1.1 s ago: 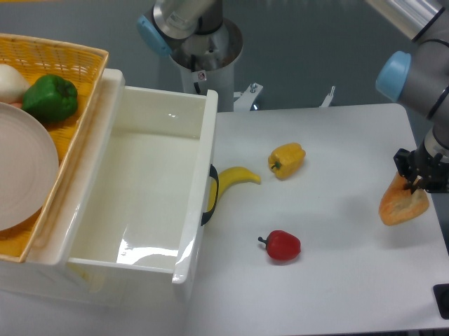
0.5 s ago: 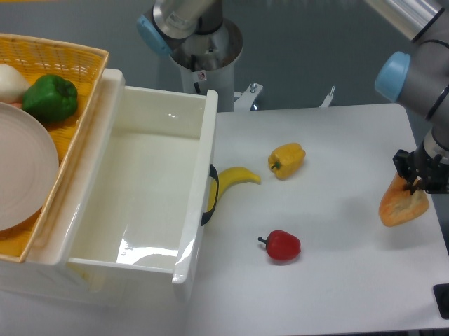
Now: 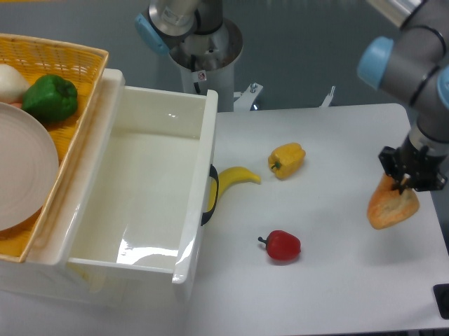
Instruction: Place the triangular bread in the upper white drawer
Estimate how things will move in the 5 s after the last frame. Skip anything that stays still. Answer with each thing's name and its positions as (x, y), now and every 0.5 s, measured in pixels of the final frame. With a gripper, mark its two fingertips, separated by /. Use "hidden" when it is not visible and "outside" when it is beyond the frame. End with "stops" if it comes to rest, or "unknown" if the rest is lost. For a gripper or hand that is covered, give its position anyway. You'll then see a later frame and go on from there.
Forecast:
triangular bread: (392, 204) (361, 202) (323, 194) (234, 193) (183, 192) (152, 197) (154, 199) (163, 202) (169, 204) stops
gripper: (397, 198)/(397, 198) (359, 193)/(359, 193) (321, 182)/(321, 182) (235, 183)/(235, 183) (176, 180)/(176, 180) (155, 186)/(155, 186) (161, 192)/(146, 183) (177, 193)/(138, 170) (230, 173)/(182, 159) (322, 158)/(272, 151) (378, 173)/(333, 161)

